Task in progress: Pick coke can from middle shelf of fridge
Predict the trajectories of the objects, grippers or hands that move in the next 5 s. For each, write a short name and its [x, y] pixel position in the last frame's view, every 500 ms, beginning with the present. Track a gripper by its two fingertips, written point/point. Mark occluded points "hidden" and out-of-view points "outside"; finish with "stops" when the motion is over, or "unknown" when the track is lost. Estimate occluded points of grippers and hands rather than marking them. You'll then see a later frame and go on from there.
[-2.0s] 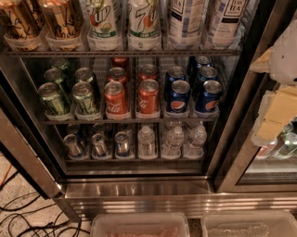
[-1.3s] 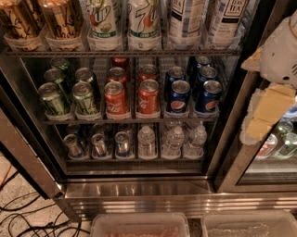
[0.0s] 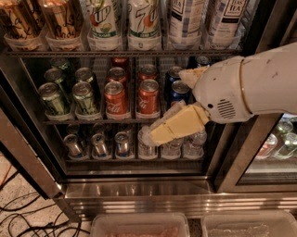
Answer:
robot gripper: [146, 141]/[180, 74] [146, 146]/[179, 81] [150, 147]/[184, 90] [148, 144]/[179, 89] [144, 146]/[174, 90] [138, 143]/[173, 92] [133, 144]/[178, 106] [134, 141]/[183, 112] [129, 137]/[180, 109] [120, 145]/[168, 109] [112, 151]/[158, 111]

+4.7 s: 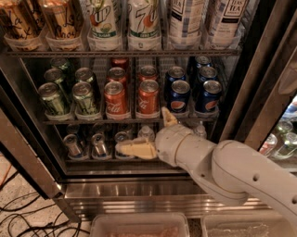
robot gripper: [117, 147]/[164, 109] [110, 153]/[155, 112] [102, 159]/[145, 116] [99, 155]/[143, 111] [97, 151]/[140, 106] [100, 142]/[140, 101] [104, 135]/[138, 102] [110, 127]/[129, 108] [108, 129]/[130, 107] [105, 133]/[135, 103] [103, 132]/[137, 100]

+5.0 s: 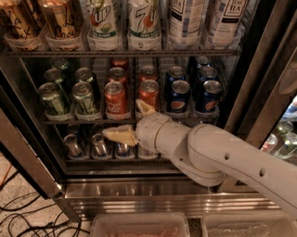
robot gripper: [103, 132]/[137, 100] [107, 124]/[132, 101] [106, 122]/[132, 98] [104, 121]/[133, 93] [103, 118]/[131, 90] [101, 115]/[129, 89] [99, 114]/[126, 92] [102, 107]/[125, 91] [103, 106]/[125, 91] [103, 105]/[125, 90] [99, 108]/[120, 90]

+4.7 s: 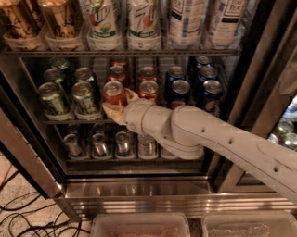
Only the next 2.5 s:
red coke can: [116, 99] [110, 101] [104, 103] [101, 109] [105, 121] [109, 132]
robot gripper: [103, 105]/[125, 90] [97, 109]/[118, 90] [91, 112]/[111, 90] [88, 119]/[108, 94] [92, 131]/[112, 105] [96, 144]/[116, 116]

